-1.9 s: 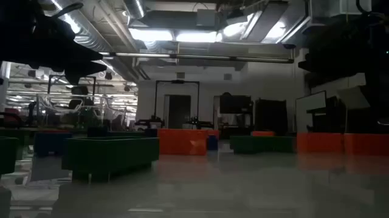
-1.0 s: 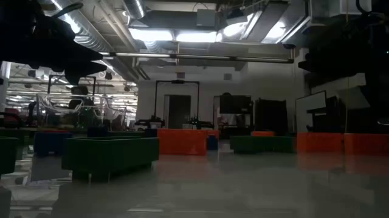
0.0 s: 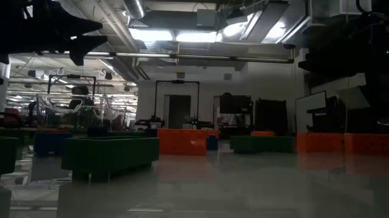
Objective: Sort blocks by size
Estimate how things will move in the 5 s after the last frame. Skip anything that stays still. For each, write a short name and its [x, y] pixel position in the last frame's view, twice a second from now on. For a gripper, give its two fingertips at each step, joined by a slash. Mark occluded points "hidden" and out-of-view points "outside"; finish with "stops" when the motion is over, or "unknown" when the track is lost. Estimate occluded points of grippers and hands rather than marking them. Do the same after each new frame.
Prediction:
robot's left gripper: [109, 40]/[104, 29] [123, 57]/[117, 48] [111, 105]/[103, 100] [99, 130]/[90, 128] [98, 144]/[91, 144] [101, 135]/[99, 134] [142, 68]/[142, 65] [109, 75]/[112, 75] [98, 87]/[104, 87] [101, 87]/[111, 87] [104, 86]/[112, 86]
robot's right gripper: [306, 58]/[300, 65] [307, 38]/[300, 49] [307, 35]/[301, 46] [307, 35]/[301, 46] [307, 37]/[300, 48] [307, 37]/[300, 48] [306, 39]/[300, 49] [300, 54]/[299, 63] [300, 58]/[299, 66] [301, 65]/[305, 73] [301, 92]/[314, 94]

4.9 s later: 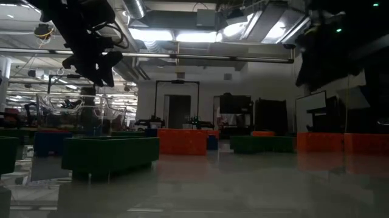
orange block: hidden hidden hidden hidden [298, 124] [327, 86] [365, 35] hidden hidden hidden hidden
robot's left gripper: [104, 86]/[113, 86] [103, 86]/[112, 87] [103, 86]/[112, 87] [103, 86]/[112, 87] [103, 86]/[112, 87] [103, 86]/[112, 87] [104, 86]/[113, 87] [116, 87]/[121, 86] [134, 70]/[136, 64] [126, 107]/[126, 106] [124, 123]/[128, 125]
robot's right gripper: [299, 85]/[312, 90] [306, 116]/[322, 115] [312, 127]/[330, 125] [314, 139]/[331, 138] [307, 135]/[312, 135] [279, 76]/[283, 81] outside outside outside outside outside

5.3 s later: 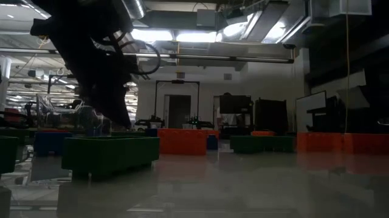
robot's left gripper: [123, 126]/[129, 128] [130, 140]/[136, 144] [151, 121]/[154, 121] [230, 15]/[233, 5] outside outside outside outside [333, 51]/[349, 43] [232, 23]/[239, 22] outside
robot's right gripper: outside outside outside outside outside outside outside outside outside [357, 38]/[339, 42] [310, 87]/[296, 87]

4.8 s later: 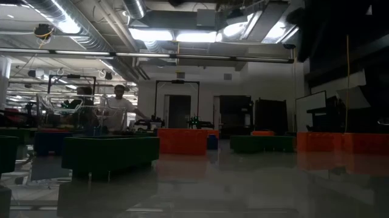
orange block: [320, 143] [320, 143] [320, 143] [320, 143] [320, 82] hidden hidden hidden hidden hidden hidden
robot's left gripper: [176, 4]/[179, 5] outside outside outside outside [148, 55]/[159, 45] [152, 58]/[166, 48] [139, 95]/[166, 88] [114, 152]/[139, 162] [199, 156]/[222, 155] outside
robot's right gripper: [315, 60]/[301, 61] [314, 118]/[301, 116] [318, 133]/[303, 130] [321, 155]/[312, 152] [322, 90]/[313, 93] outside outside stops

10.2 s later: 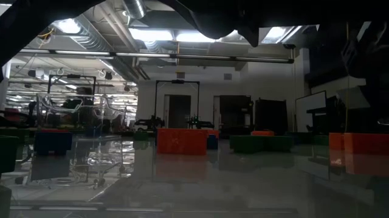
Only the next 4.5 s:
robot's left gripper: outside outside outside [263, 66]/[277, 50] [140, 36]/[139, 22] outside outside outside outside outside

